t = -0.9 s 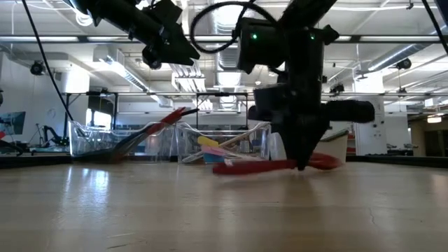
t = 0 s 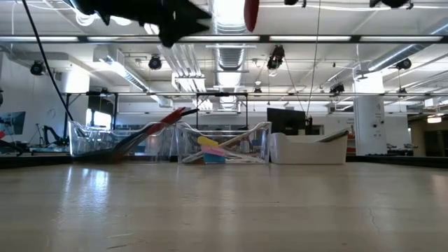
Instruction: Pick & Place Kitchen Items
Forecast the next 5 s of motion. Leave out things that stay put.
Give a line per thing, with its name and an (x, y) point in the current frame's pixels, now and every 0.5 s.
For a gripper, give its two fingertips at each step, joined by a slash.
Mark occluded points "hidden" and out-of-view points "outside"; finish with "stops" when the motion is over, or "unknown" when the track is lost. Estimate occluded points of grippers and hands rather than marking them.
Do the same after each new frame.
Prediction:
red silicone spatula: (252, 10) (235, 18) (229, 22) (231, 24) (191, 35) (157, 76) (138, 108) (130, 126) (127, 134) stops
robot's left gripper: (207, 31)/(210, 21) outside outside outside (215, 5)/(215, 3) (173, 72)/(173, 72) (155, 103)/(155, 103) (144, 117)/(144, 118) (145, 115)/(146, 118) (171, 77)/(174, 72) (148, 9)/outside
robot's right gripper: outside outside outside outside outside/(246, 6) (255, 10)/(254, 28) (255, 17)/(254, 34) (254, 10)/(253, 27) (254, 10)/(253, 27) outside/(252, 13) outside

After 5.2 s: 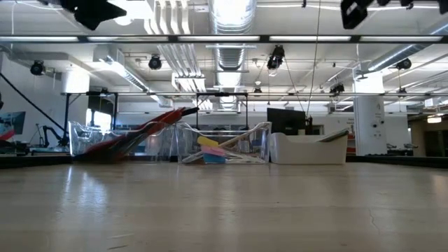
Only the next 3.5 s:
robot's left gripper: (130, 14)/outside (117, 48)/(108, 36) (119, 79)/(114, 71) (115, 100)/(111, 95) (112, 111)/(107, 107) stops
robot's right gripper: outside (345, 18)/(345, 18) (348, 38)/(348, 38) (342, 64)/(342, 65) stops

